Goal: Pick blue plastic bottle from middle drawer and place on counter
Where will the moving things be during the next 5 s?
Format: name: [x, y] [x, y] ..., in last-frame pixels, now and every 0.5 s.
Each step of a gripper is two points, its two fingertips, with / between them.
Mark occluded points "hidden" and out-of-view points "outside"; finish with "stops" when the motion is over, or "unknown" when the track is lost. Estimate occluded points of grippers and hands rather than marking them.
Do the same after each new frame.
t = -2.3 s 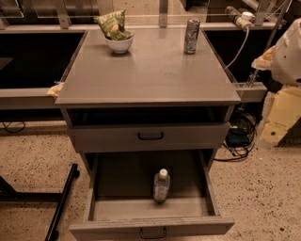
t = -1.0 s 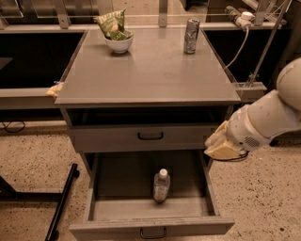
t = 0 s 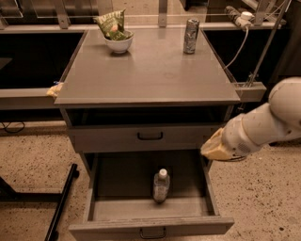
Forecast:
robot gripper with yellow fingers: [201, 153]/[202, 148] [194, 163]/[194, 158] [187, 172]/[187, 168] [182, 181]/[182, 173] [181, 190]/[182, 167] [180, 198]/[182, 161] [177, 202]/[179, 158] [173, 202]/[174, 158] [167, 197]/[170, 162] [161, 191]/[165, 166] [160, 189]/[164, 170]

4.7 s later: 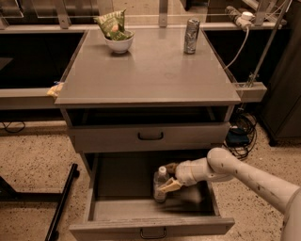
clear plastic bottle with white cap: [161, 185] [164, 186] [172, 191] [183, 169] [195, 148] [196, 112] [198, 77] [195, 74] [191, 65] [186, 54] [184, 52]
robot gripper with yellow fingers: [159, 190]/[163, 168] [162, 190]/[166, 172] [170, 195]/[174, 177] [180, 173]/[184, 156] [190, 152]/[194, 135] [191, 117]/[194, 98] [191, 82]/[195, 62] [189, 79]/[192, 60] [184, 69]/[189, 51] [180, 58]/[186, 41] [179, 54]/[185, 40]

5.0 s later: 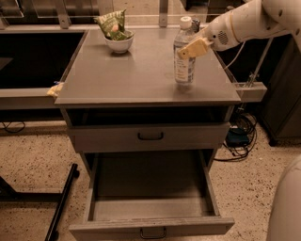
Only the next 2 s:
clear plastic bottle with white cap: [184, 52] [186, 55] [186, 58] stops
robot gripper with yellow fingers: [179, 54]/[185, 40] [180, 56]/[186, 42] [181, 58]/[187, 45] stops

